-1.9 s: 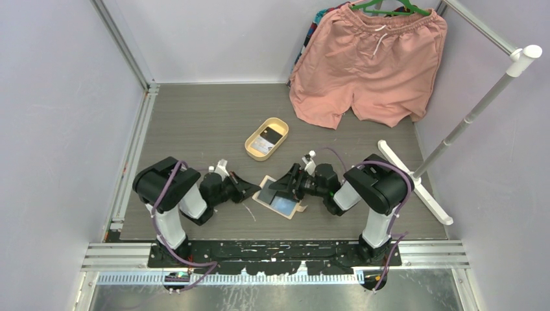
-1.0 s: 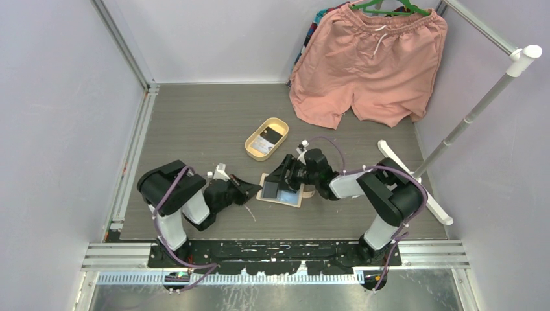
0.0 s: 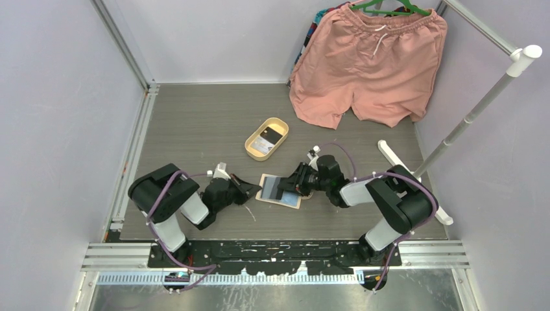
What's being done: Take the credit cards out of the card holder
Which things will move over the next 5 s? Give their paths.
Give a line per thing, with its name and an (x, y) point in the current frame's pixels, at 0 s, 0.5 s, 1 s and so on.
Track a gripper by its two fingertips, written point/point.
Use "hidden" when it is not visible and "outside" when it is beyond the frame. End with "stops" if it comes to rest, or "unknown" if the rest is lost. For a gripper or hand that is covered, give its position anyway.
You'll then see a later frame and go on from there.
beige card holder with blue sleeves: (279, 191) (279, 192) (268, 191) (259, 194) stops
black credit card: (278, 189) (286, 189) (280, 148) (272, 111) (272, 117) (270, 124) (273, 128) (277, 130) (283, 134) (284, 137) (282, 140)
black credit card: hidden (270, 188) (259, 189) (249, 191) stops
robot's left gripper: (259, 187)/(259, 187) (258, 187)/(258, 187) (248, 187)/(248, 187) (238, 191)/(238, 191) stops
robot's right gripper: (278, 187)/(280, 189) (288, 190)/(288, 190) (286, 156)/(286, 156) (273, 112)/(273, 112) (282, 121)/(282, 121) (270, 127)/(270, 127) (274, 122)/(274, 122) (280, 130)/(280, 130) (286, 136)/(286, 136) (288, 136)/(288, 136) (288, 138)/(290, 137)

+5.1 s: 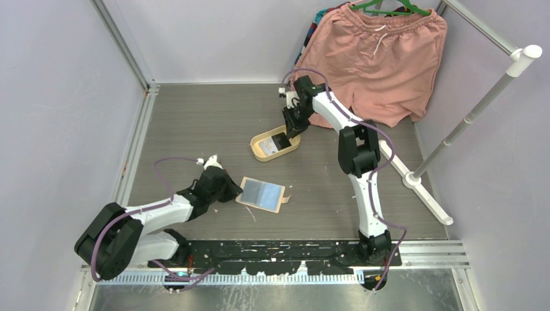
robot's right gripper: (288, 138)/(291, 137) (287, 135)/(295, 133) (242, 183)/(259, 179) (240, 176)/(258, 172) (243, 186)/(261, 181) (251, 188)/(269, 183) (274, 193)/(293, 186) (245, 167)/(265, 169) (239, 186)/(253, 194) (238, 184)/(250, 193) (240, 185)/(256, 194)

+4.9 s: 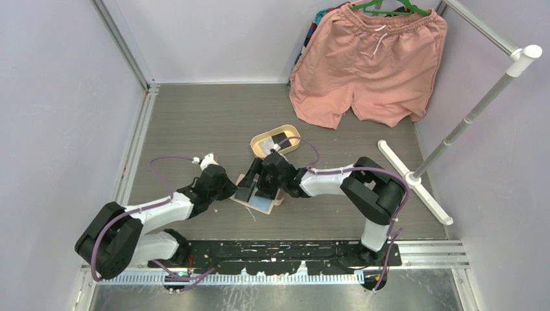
robot's right gripper: (240, 185)/(256, 194) (239, 184)/(254, 193) (239, 180)/(252, 190) (236, 176)/(245, 185) (233, 181)/(244, 189) (235, 183)/(247, 190) (239, 181)/(247, 189) (234, 180)/(242, 188) (232, 182)/(243, 190) (232, 180)/(244, 188) (239, 178)/(250, 187)

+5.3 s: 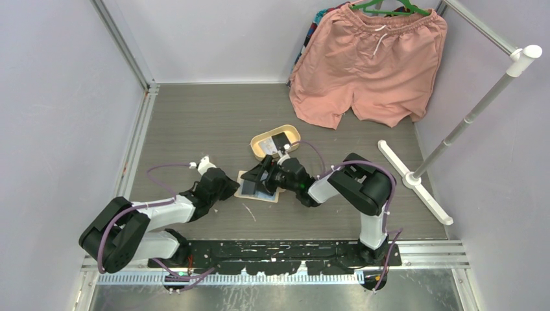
black credit card: (249, 185) (253, 185) (253, 184) (258, 185) (273, 175) (279, 131) (284, 131) (281, 127) (280, 133) (280, 138) (281, 139)
robot's right gripper: (243, 176)/(252, 185) (249, 177)/(256, 185) (255, 183)/(256, 184) (259, 187)/(259, 187) (279, 182)/(279, 182) (284, 132)/(284, 132) (284, 124)/(284, 124) (283, 129)/(283, 129) (283, 137)/(283, 137) (282, 140)/(283, 140) (283, 142)/(283, 142)

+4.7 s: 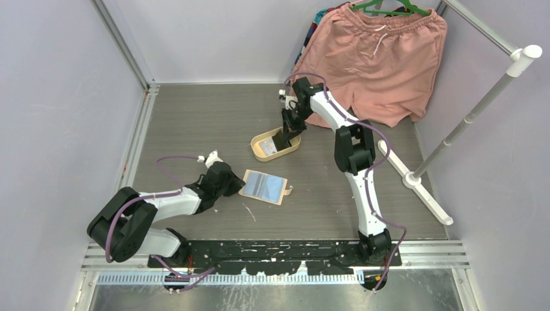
beige card holder with blue sleeves: (264, 186) (264, 186) (264, 186) (264, 186) (264, 187) (262, 190) (260, 194) (257, 196) (256, 197) (256, 202) (254, 211)
robot's left gripper: (242, 185)/(242, 185) (243, 185)/(243, 185) (242, 185)/(242, 185) (242, 185)/(242, 185) (243, 185)/(243, 185) (241, 188)/(241, 188) (238, 191)/(238, 191) (231, 198)/(235, 196) (233, 200)/(234, 199) stops
robot's right gripper: (283, 142)/(283, 142) (284, 142)/(284, 142) (286, 141)/(286, 141) (289, 141)/(293, 140) (286, 128)/(296, 127) (257, 160)/(267, 158) (255, 173)/(272, 173) (241, 174)/(260, 170) (239, 183)/(257, 178) (238, 191)/(256, 184) (248, 195)/(266, 188)

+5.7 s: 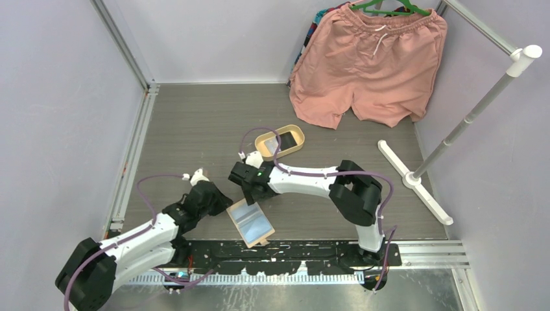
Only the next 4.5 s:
beige card holder with blue sleeves: (251, 223) (251, 223) (251, 222) (250, 222) (250, 221) (258, 198) stops
robot's left gripper: (230, 201)/(230, 201) (229, 198)/(230, 198) (224, 196)/(230, 193) (224, 196)/(230, 194) (225, 196)/(231, 194) (235, 194)/(240, 191) (241, 193)/(245, 190) (236, 205)/(240, 200) (244, 205)/(248, 199) (237, 203)/(241, 197)
robot's right gripper: (256, 199)/(274, 192) (251, 211)/(270, 203) (260, 245)/(275, 233) (263, 248)/(269, 244) (271, 239)/(271, 239) (278, 191)/(278, 191) (282, 189)/(282, 189) (280, 184)/(280, 184) stops

